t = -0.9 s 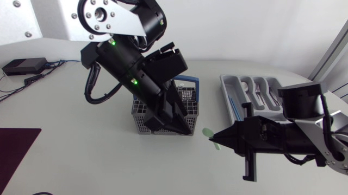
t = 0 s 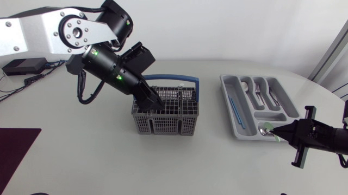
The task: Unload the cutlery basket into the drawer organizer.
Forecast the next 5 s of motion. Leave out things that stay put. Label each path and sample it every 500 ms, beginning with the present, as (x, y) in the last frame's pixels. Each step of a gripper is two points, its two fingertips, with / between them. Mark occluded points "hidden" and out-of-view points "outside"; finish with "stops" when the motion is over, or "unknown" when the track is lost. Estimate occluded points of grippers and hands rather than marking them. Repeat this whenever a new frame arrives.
light green plastic spoon: (272, 131) (282, 122) (276, 128) (275, 127) (273, 128) hidden hidden hidden hidden hidden (271, 130)
robot's left gripper: (153, 100)/(165, 115) (139, 94)/(153, 109) (131, 96)/(147, 112) (129, 95)/(146, 111) (129, 95)/(145, 111) (126, 104)/(142, 120) (119, 107)/(135, 124) (113, 107)/(130, 124) (109, 107)/(127, 124) (97, 107)/(117, 123) (79, 114)/(101, 127)
robot's right gripper: (269, 132)/(269, 132) (281, 123)/(281, 123) (276, 131)/(276, 131) (277, 132)/(279, 124) (278, 130)/(282, 119) (257, 126)/(264, 113) (211, 127)/(218, 112) (194, 122)/(202, 109) (192, 119)/(200, 106) (212, 115)/(225, 98) (241, 116)/(266, 95)

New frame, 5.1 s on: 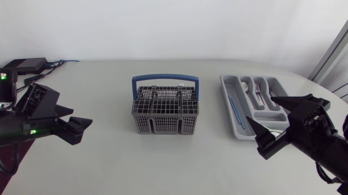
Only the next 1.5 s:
robot's left gripper: (75, 115)/(97, 128) (59, 110)/(84, 121) (49, 111)/(78, 119) (46, 120)/(76, 123)
robot's right gripper: (245, 119)/(271, 99) (270, 120)/(304, 105) (274, 120)/(309, 111) (274, 120)/(306, 118)

